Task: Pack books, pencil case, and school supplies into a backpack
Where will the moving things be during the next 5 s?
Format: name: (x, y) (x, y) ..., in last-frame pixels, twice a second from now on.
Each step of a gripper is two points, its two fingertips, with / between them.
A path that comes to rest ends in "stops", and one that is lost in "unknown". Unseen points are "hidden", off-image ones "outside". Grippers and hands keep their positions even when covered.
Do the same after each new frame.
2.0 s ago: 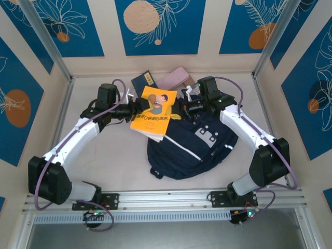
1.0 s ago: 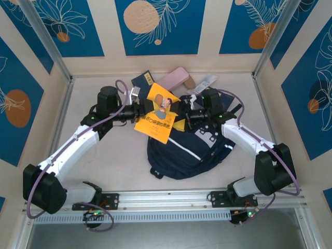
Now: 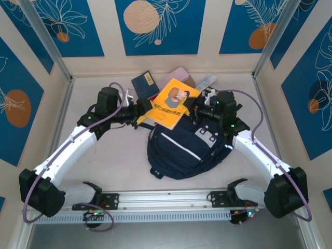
yellow picture book: (173, 103) (175, 97) (173, 98) (173, 99) (175, 101) (174, 102) (153, 110) (143, 116) (137, 121) (131, 126) (135, 124)
robot's left gripper: (143, 113)/(151, 104) (146, 110)/(150, 98) (157, 106)/(159, 98) (154, 102)/(154, 100) (145, 107)/(148, 98) (151, 108)/(153, 100) (135, 108)/(136, 107) (116, 121)/(117, 120) (112, 122)/(114, 121) (111, 123)/(113, 121) (110, 117)/(112, 116)
robot's right gripper: (185, 97)/(185, 99) (187, 93)/(187, 96) (185, 93)/(185, 96) (183, 95)/(183, 98) (187, 98)/(187, 100) (186, 99)/(186, 101) (188, 106)/(193, 114) (172, 143)/(184, 137) (176, 149)/(187, 135) (181, 147)/(182, 146) (189, 127)/(189, 127)

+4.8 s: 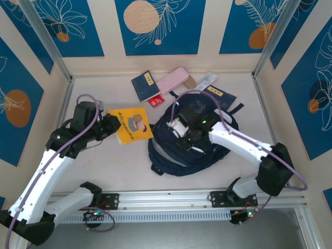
yellow picture book: (130, 125) (142, 122) (155, 120) hidden hidden hidden hidden hidden hidden hidden hidden
navy backpack: (191, 134) (190, 130) (183, 127) (173, 128) (170, 130) (171, 132) (173, 139) (175, 144) stops
robot's left gripper: (110, 121)/(112, 120) (118, 117)/(120, 116) (135, 115)/(136, 114) (158, 118)/(159, 117) (169, 124)/(175, 119) (147, 115)/(157, 107) (116, 117)/(129, 108) (112, 116)/(125, 108) (123, 123)/(134, 117) (118, 133)/(130, 127) (123, 118)/(135, 113)
robot's right gripper: (185, 138)/(185, 138) (189, 121)/(189, 121) (187, 107)/(188, 107) (179, 107)/(179, 107) (172, 105)/(172, 105) (177, 109)/(178, 109) (165, 125)/(165, 125) (153, 123)/(163, 125) (168, 91)/(178, 94) (160, 83)/(167, 85) (167, 89)/(174, 90)

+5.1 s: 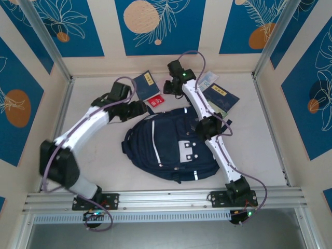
blue book with yellow label: (146, 86) (146, 86) (143, 86) (141, 86) (139, 86) (138, 86) (127, 108) (121, 123) (119, 126) stops
robot's left gripper: (127, 113)/(140, 108) (138, 88)/(151, 93) (144, 85)/(155, 93) (143, 87)/(152, 90) (138, 75)/(146, 75) (136, 86)/(141, 84) (125, 112)/(130, 108) (104, 133)/(114, 126) (99, 134)/(107, 125) (102, 134)/(109, 126) (103, 133)/(111, 127)
robot's right gripper: (172, 88)/(179, 89) (198, 76)/(209, 77) (216, 65)/(230, 68) (224, 63)/(238, 67) (231, 100)/(245, 102) (226, 111)/(239, 115) (207, 107)/(220, 109) (152, 106)/(163, 105) (132, 108)/(142, 107) (128, 114)/(137, 114) (126, 117)/(128, 118)

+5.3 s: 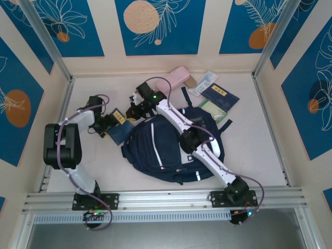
blue book with yellow label: (118, 127) (116, 128) (118, 121) (122, 105) (144, 94) (166, 93) (186, 118) (177, 126) (175, 123) (175, 121) (176, 119)
robot's left gripper: (104, 132)/(113, 125) (104, 137)/(112, 130) (104, 137)/(111, 130) (93, 130)/(102, 119) (107, 129)/(118, 120) (129, 116)/(138, 110) (141, 115)/(150, 109) (155, 126)/(164, 120) (166, 120)/(169, 117) (168, 116)/(169, 116) (169, 112)/(170, 112)
robot's right gripper: (127, 116)/(127, 116) (126, 119)/(126, 119) (122, 123)/(123, 123) (128, 99)/(129, 99) (151, 76)/(152, 76) (169, 78)/(170, 78) (196, 114)/(197, 114) (185, 118)/(185, 118) (186, 116)/(186, 116) (188, 114)/(194, 120) (178, 117)/(186, 122)

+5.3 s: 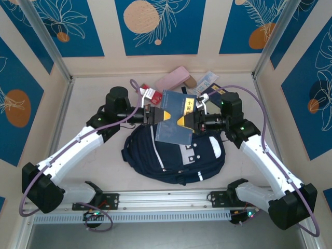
blue book with yellow label: (176, 118) (176, 119) (178, 114) (187, 92) (186, 87) (185, 91) (174, 94) (154, 114) (132, 141) (110, 144) (105, 146)
robot's left gripper: (169, 112)/(169, 112) (168, 113)/(169, 113) (166, 114)/(170, 111) (166, 100)/(169, 93) (169, 91)/(170, 86) (172, 90)/(172, 89) (165, 91)/(166, 91) (141, 111)/(142, 111) (118, 135)/(119, 135) (99, 142)/(100, 142) (93, 146)/(94, 145)
robot's right gripper: (178, 117)/(180, 119) (184, 115)/(186, 118) (191, 110)/(191, 110) (199, 92)/(199, 93) (198, 89)/(198, 90) (197, 93)/(197, 94) (204, 98)/(203, 104) (190, 112)/(197, 117) (170, 132)/(182, 133) (156, 140)/(175, 137) (151, 142)/(169, 137)

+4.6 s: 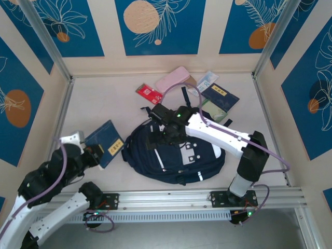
blue book with yellow label: (105, 144) (106, 146) (108, 146) (110, 144) (121, 140) (143, 139) (158, 132) hidden hidden hidden hidden
navy backpack: (176, 146) (176, 146) (176, 146) (177, 145) (177, 143) (176, 140) (173, 139) (174, 141) (176, 142) (177, 145) (177, 150)
robot's left gripper: (92, 145)/(94, 144) (93, 147)/(94, 146) (94, 148)/(96, 147) (96, 147)/(97, 147) (108, 138)/(109, 137) (136, 137)/(137, 136) (154, 132)/(155, 132) (171, 134)/(175, 132) (158, 132)/(168, 129) (117, 126)/(128, 120) (112, 125)/(123, 119)
robot's right gripper: (154, 140)/(174, 136) (152, 143)/(168, 139) (150, 146)/(160, 142) (155, 142)/(155, 142) (165, 130)/(166, 130) (172, 120)/(172, 120) (172, 120)/(172, 120) (171, 121)/(171, 121) (176, 120)/(176, 120) (169, 127)/(169, 127) (160, 125)/(169, 127)

